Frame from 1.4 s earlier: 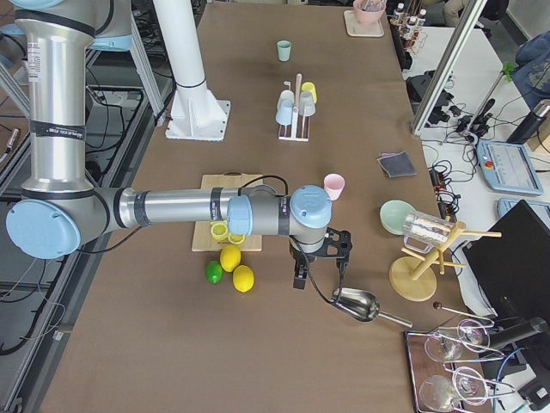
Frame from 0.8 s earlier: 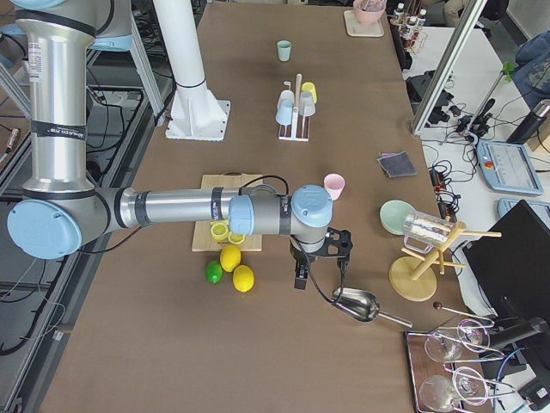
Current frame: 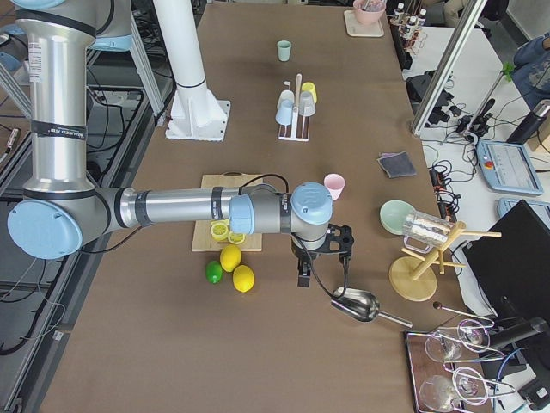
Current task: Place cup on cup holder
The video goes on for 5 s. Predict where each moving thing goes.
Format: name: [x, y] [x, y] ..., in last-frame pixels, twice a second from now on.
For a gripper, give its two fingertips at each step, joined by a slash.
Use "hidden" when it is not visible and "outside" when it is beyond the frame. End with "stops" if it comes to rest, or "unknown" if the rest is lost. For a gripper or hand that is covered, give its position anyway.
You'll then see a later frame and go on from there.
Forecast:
robot's left gripper: outside/[303, 4] outside/[303, 4] outside/[304, 4] outside/[310, 8] [320, 5]/[318, 15] [318, 18]/[315, 28] [315, 31]/[312, 41] [308, 40]/[306, 50] [303, 44]/[301, 54] [299, 48]/[297, 58] [295, 50]/[293, 59]
robot's right gripper: [306, 251]/[304, 280] [310, 247]/[308, 276] [321, 226]/[324, 254] [323, 200]/[330, 224] [324, 185]/[336, 206] [321, 176]/[337, 192] [331, 168]/[349, 182] [337, 164]/[357, 175] [329, 168]/[350, 176] [326, 175]/[347, 181] [323, 181]/[344, 185]

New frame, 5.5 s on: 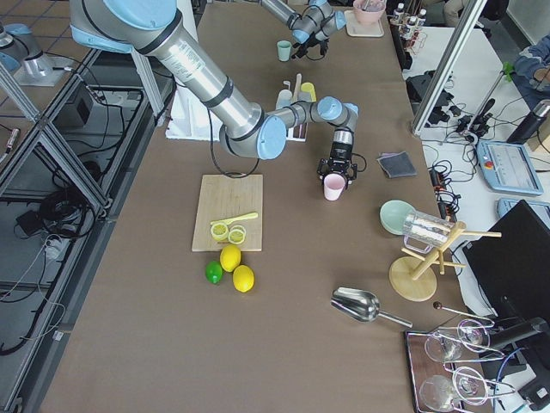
pink cup: [333, 187] [335, 188] [336, 189] [338, 190] [341, 190] [343, 189] [339, 184] [336, 178] [333, 173] [345, 161] [345, 142]
robot's left gripper: [293, 50]/[292, 59] [292, 50]/[290, 60] [291, 51]/[290, 61] [290, 52]/[289, 62] [287, 51]/[286, 61] [285, 50]/[285, 60] [283, 53]/[283, 62] [283, 53]/[282, 63] [282, 54]/[282, 63] [281, 54]/[281, 61] [284, 45]/[282, 52]
robot's right gripper: [323, 187]/[344, 190] [326, 191]/[349, 195] [327, 194]/[349, 198] [326, 198]/[348, 202] [328, 199]/[348, 202] [331, 198]/[349, 201] [333, 191]/[352, 196] [331, 175]/[348, 184] [325, 168]/[341, 178] [336, 157]/[355, 161] [339, 137]/[358, 139]

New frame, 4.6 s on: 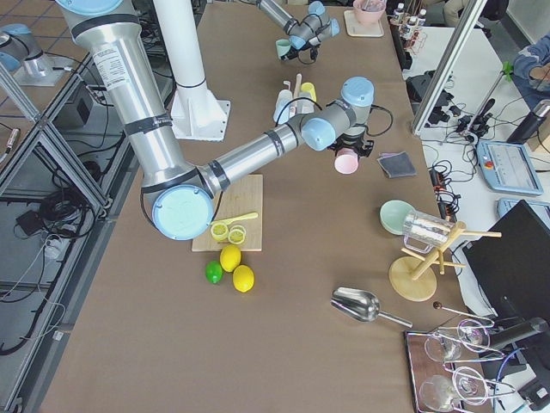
pink cup: [346, 160] [344, 140] [343, 120] [339, 104] [330, 101] [320, 97] [316, 95] [314, 93] [312, 93] stops
mint green cup: [283, 49] hidden hidden hidden hidden [342, 28] [338, 30] [333, 33] [326, 37] [313, 44] [298, 47]
robot's left gripper: [281, 53]/[281, 60] [285, 43]/[283, 50] [297, 31]/[293, 37] [316, 26]/[309, 33] [335, 26]/[326, 34] [346, 30]/[338, 39] [352, 31]/[346, 39] [348, 31]/[342, 38] [337, 41]/[328, 45] [324, 44]/[316, 47] [309, 44]/[299, 48]
robot's right gripper: [337, 155]/[356, 159] [339, 134]/[358, 137] [338, 114]/[357, 119] [327, 93]/[345, 99] [311, 83]/[327, 89] [309, 82]/[325, 89] [312, 77]/[327, 83] [310, 76]/[325, 83] [311, 78]/[325, 84] [306, 82]/[320, 88] [307, 84]/[320, 90]

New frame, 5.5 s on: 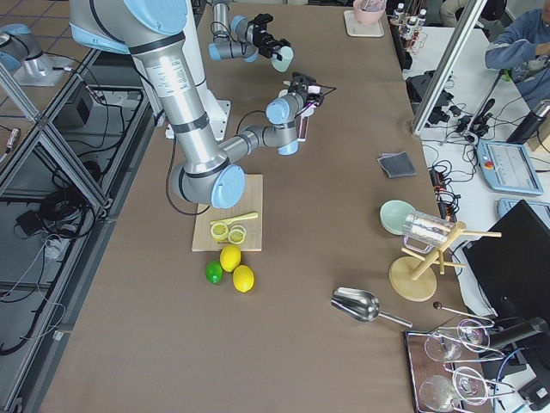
pink cup: [311, 99] [309, 102] [307, 104] [306, 107] [305, 111] stops
mint green cup: [282, 59] [282, 63] [282, 67] [285, 69] [289, 70] [290, 73] [289, 76] [288, 79] hidden hidden hidden
robot's left gripper: [294, 56]/[283, 61] [291, 61]/[281, 66] [292, 66]/[282, 71] [296, 64]/[286, 70] [300, 65]/[291, 72] [301, 68]/[292, 75] [302, 70]/[292, 76] [302, 73]/[292, 80] [302, 73]/[289, 82] [304, 60]/[292, 69] [327, 41]/[314, 51]
robot's right gripper: [308, 88]/[321, 94] [307, 89]/[320, 95] [304, 90]/[317, 96] [303, 90]/[317, 96] [303, 90]/[316, 95] [300, 88]/[318, 96] [301, 87]/[319, 95] [304, 83]/[322, 91] [309, 85]/[328, 96] [315, 99]/[329, 117] [317, 138]/[325, 156]

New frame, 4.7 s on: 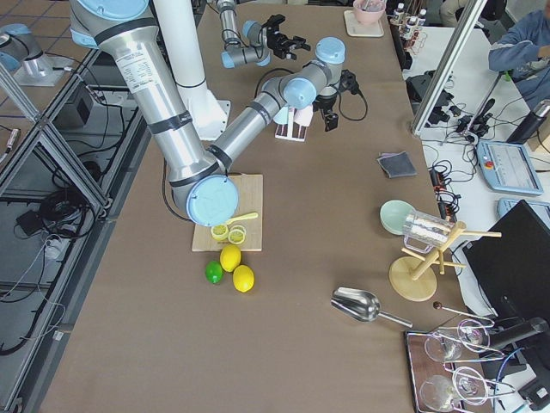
robot's left gripper: [311, 51]/[299, 59] [335, 42]/[322, 52] [351, 49]/[341, 58] [345, 46]/[339, 57] [331, 33]/[329, 44] [315, 17]/[314, 27] outside/[298, 5] outside outside outside outside/[301, 2]
robot's right gripper: [316, 113]/[327, 131] [320, 153]/[323, 172] [306, 210]/[305, 232] [294, 276]/[297, 305] [295, 294]/[297, 326] [307, 276]/[307, 307] [307, 275]/[306, 306] [309, 272]/[310, 303] [308, 261]/[310, 291] [306, 253]/[309, 284] [306, 256]/[308, 287]

